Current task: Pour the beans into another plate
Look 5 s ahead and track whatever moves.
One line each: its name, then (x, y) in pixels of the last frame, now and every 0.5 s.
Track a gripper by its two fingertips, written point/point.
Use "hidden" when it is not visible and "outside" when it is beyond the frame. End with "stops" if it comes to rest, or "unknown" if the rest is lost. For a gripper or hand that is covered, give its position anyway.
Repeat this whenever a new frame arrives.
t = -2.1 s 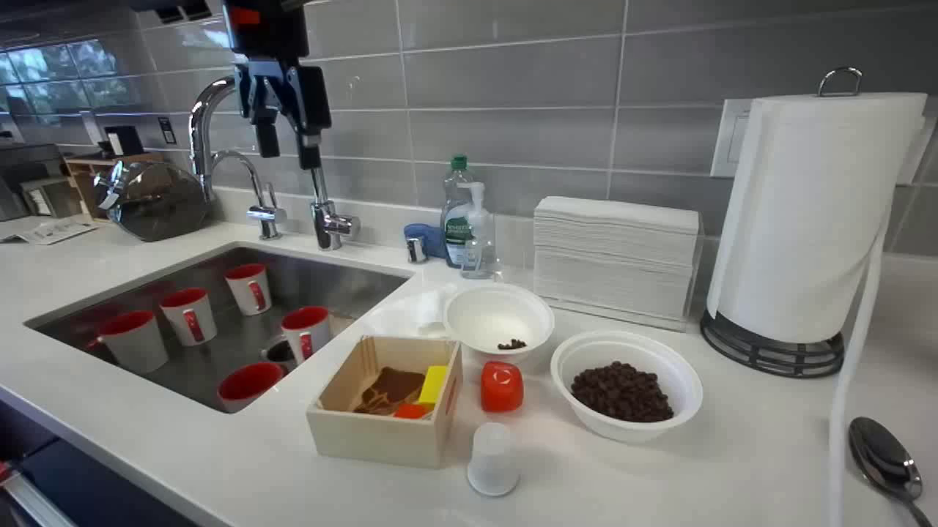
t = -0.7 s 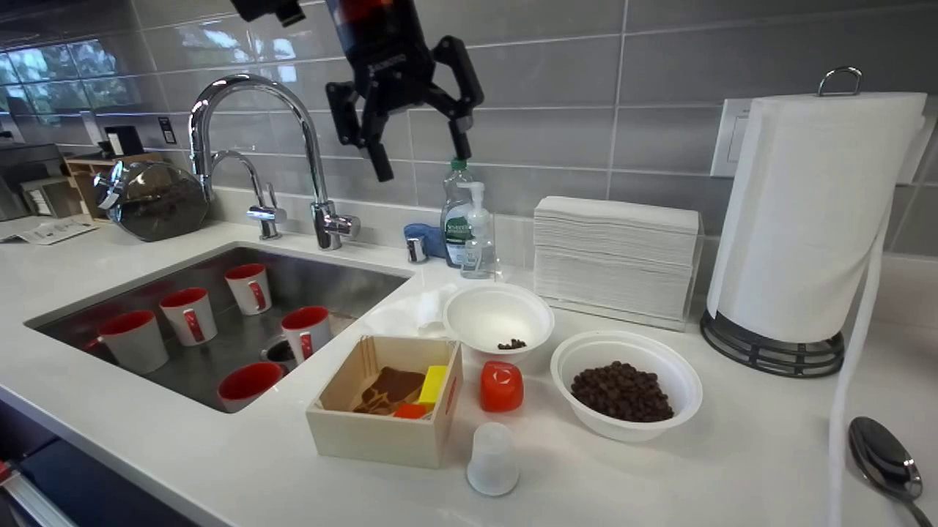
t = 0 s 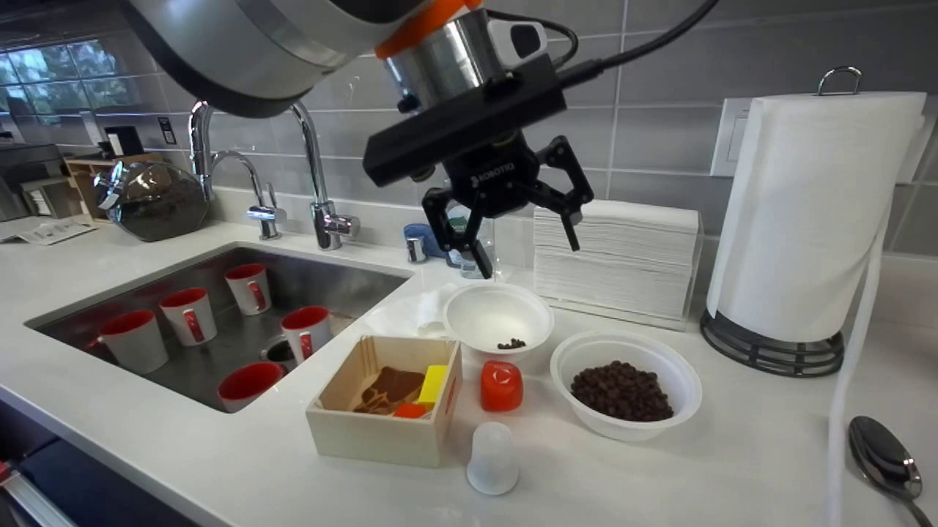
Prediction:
white plastic bowl: (626, 385) (626, 385) (626, 385) (626, 385) (626, 385) (638, 386) (653, 386) (643, 363) (624, 331) (551, 276) (488, 239)
dark brown beans: (621, 394) (621, 394) (621, 394) (621, 394) (621, 394) (634, 398) (648, 403) (639, 379) (621, 346) (547, 289) (487, 253)
gripper: (573, 246)/(493, 273) (616, 304)/(533, 334) (607, 348)/(525, 377) (612, 359)/(533, 387) (610, 386)/(559, 405) (590, 401)/(587, 402) (593, 392)/(593, 392) (595, 365)/(595, 365) (563, 331)/(563, 331) (496, 275)/(496, 275) (441, 235)/(441, 235)

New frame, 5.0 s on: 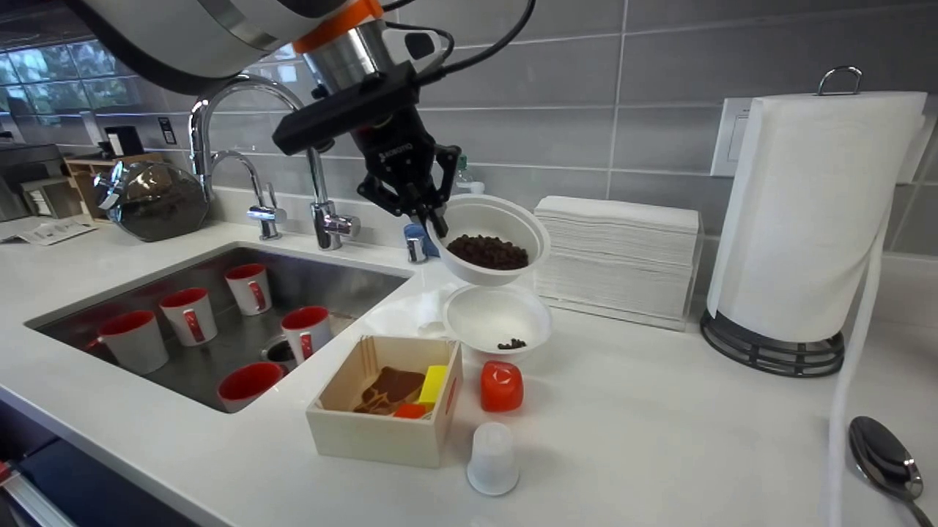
white plastic bowl: (488, 239) (469, 243) (451, 249) (441, 254) (441, 243) (442, 242) (451, 239) (453, 242) (448, 240) (448, 235) (448, 230)
dark brown beans: (487, 253) (465, 260) (444, 266) (434, 273) (435, 259) (436, 259) (448, 257) (455, 261) (452, 260) (459, 265) (467, 280)
gripper: (441, 235)/(441, 235) (416, 225)/(416, 225) (406, 234)/(406, 234) (397, 238)/(397, 238) (400, 220)/(400, 220) (401, 221)/(401, 221) (415, 213)/(415, 213) (421, 216)/(421, 216) (418, 208)/(418, 208) (418, 201)/(418, 201) (420, 192)/(420, 192)

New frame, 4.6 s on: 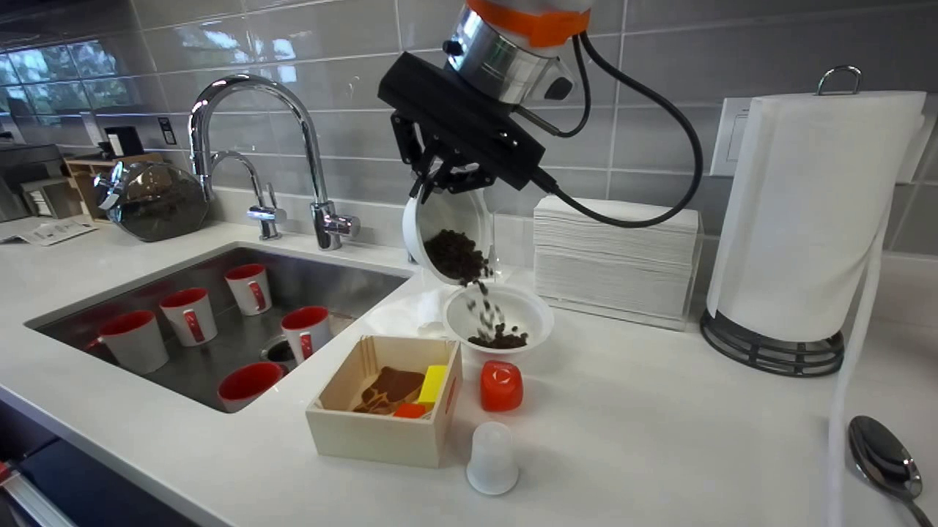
white plastic bowl: (448, 234) (448, 229) (448, 223) (451, 219) (460, 220) (473, 226) (488, 232) (523, 241) (605, 270) (658, 318) (663, 360)
dark brown beans: (460, 266) (469, 284) (478, 300) (485, 313) (491, 322) (493, 327) stops
gripper: (419, 199)/(419, 199) (420, 191)/(420, 191) (425, 187)/(425, 187) (428, 179)/(428, 179) (440, 183)/(440, 183) (443, 204)/(443, 204) (449, 214)/(449, 214) (482, 218)/(482, 218) (550, 252)/(550, 252) (601, 305)/(601, 305) (591, 352)/(591, 352)

